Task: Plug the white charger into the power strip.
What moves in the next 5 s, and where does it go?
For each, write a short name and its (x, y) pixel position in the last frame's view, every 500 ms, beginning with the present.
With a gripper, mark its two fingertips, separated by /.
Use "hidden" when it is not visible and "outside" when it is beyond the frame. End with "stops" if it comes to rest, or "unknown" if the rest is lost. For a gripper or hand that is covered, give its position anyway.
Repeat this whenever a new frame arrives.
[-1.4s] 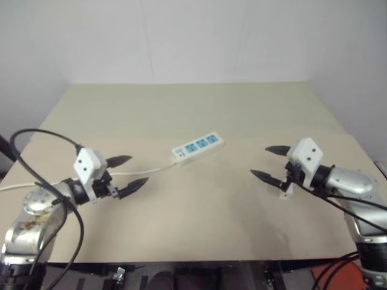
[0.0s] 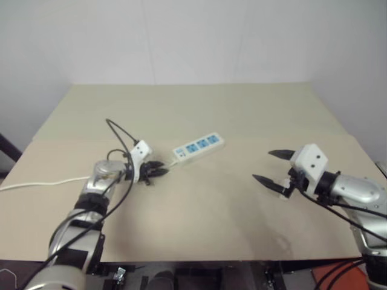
white power strip with blue sockets: (198, 149) (195, 166) (198, 184) (198, 184) (200, 185) (203, 186) (207, 192) stops
white charger: (287, 190) (287, 190) (287, 190) (287, 190) (287, 190) (287, 190) (287, 190) (287, 190) (287, 190) (290, 192) (255, 190)
left gripper: (164, 164)/(169, 170) (163, 188)/(164, 192) (158, 190)/(161, 206) (175, 174)/(184, 196) (180, 181)/(191, 201) (183, 181)/(192, 200) (186, 184)/(191, 205) stops
right gripper: (268, 152)/(252, 175) (267, 153)/(251, 176) (262, 151)/(247, 173) (264, 154)/(249, 176) (261, 158)/(250, 184) (260, 160)/(251, 186) (268, 164)/(269, 195) (277, 178)/(293, 195) (277, 186)/(302, 195) (282, 192)/(298, 196) (248, 186)/(256, 197)

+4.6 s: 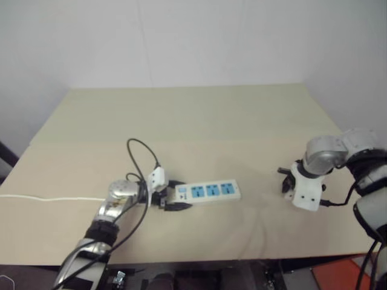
white power strip with blue sockets: (210, 193) (210, 193) (215, 195) (215, 195) (215, 195) (215, 197) (216, 200) (216, 200) (216, 200) (214, 200) (220, 199)
white charger: (290, 192) (247, 189) (204, 159) (203, 177) (203, 182) (205, 186) (206, 189) (206, 190) (206, 191) (204, 191) (210, 189)
left gripper: (187, 184)/(193, 205) (189, 183)/(194, 205) (193, 184)/(198, 206) (193, 184)/(197, 207) (193, 184)/(197, 207) (194, 185)/(198, 208) (195, 188)/(199, 211) (195, 188)/(198, 211) (195, 188)/(198, 211) (192, 190)/(195, 214) (186, 178)/(186, 205)
right gripper: (284, 193)/(297, 196) (239, 184)/(246, 197) (197, 154)/(193, 164) (197, 172)/(193, 181) (198, 177)/(195, 185) (199, 181)/(196, 190) (200, 184)/(197, 193) (200, 184)/(197, 194) (200, 185)/(197, 195) (201, 182)/(198, 206) (226, 177)/(223, 200)

